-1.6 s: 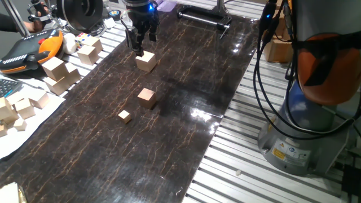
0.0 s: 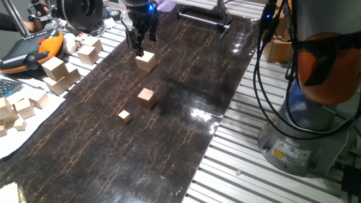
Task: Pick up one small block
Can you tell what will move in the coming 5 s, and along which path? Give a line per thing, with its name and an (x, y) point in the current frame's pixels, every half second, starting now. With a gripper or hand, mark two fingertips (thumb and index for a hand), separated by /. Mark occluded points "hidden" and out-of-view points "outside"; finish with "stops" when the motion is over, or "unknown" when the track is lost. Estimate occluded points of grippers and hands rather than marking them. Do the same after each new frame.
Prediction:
human hand: (41, 15)/(46, 8) (41, 15)/(46, 8) (41, 15)/(46, 8) (41, 15)/(46, 8) (41, 15)/(46, 8) (41, 15)/(46, 8) (40, 14)/(46, 8) (39, 13)/(45, 7) (32, 1)/(36, 0) outside outside
gripper: (140, 55)/(154, 40) (140, 55)/(154, 40) (140, 55)/(154, 40) (144, 55)/(151, 44) (148, 52)/(149, 48) (148, 50)/(148, 50) (148, 50)/(148, 50) (148, 50)/(148, 50) (148, 51)/(148, 51) (148, 51)/(148, 51) (136, 63)/(142, 58)

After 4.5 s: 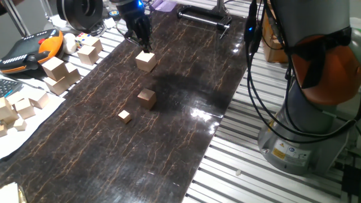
medium wooden cube: (147, 98) (147, 98) (147, 98) (147, 98) (147, 98) (147, 98) (147, 98) (144, 92) (138, 75) (139, 62) (138, 52)
human hand: outside outside (25, 4)/(30, 1) (26, 7)/(35, 3) (28, 9)/(37, 3) (29, 10)/(38, 3) (29, 9)/(38, 3) (26, 3)/(34, 1) outside outside outside
gripper: (148, 51)/(148, 51) (136, 63)/(142, 58) (132, 80)/(144, 67) (133, 91)/(146, 76) (137, 100)/(150, 84) (139, 102)/(152, 87) (142, 102)/(151, 91) (141, 96)/(147, 86) (134, 78)/(140, 69) (135, 66)/(142, 57) (133, 54)/(141, 45)

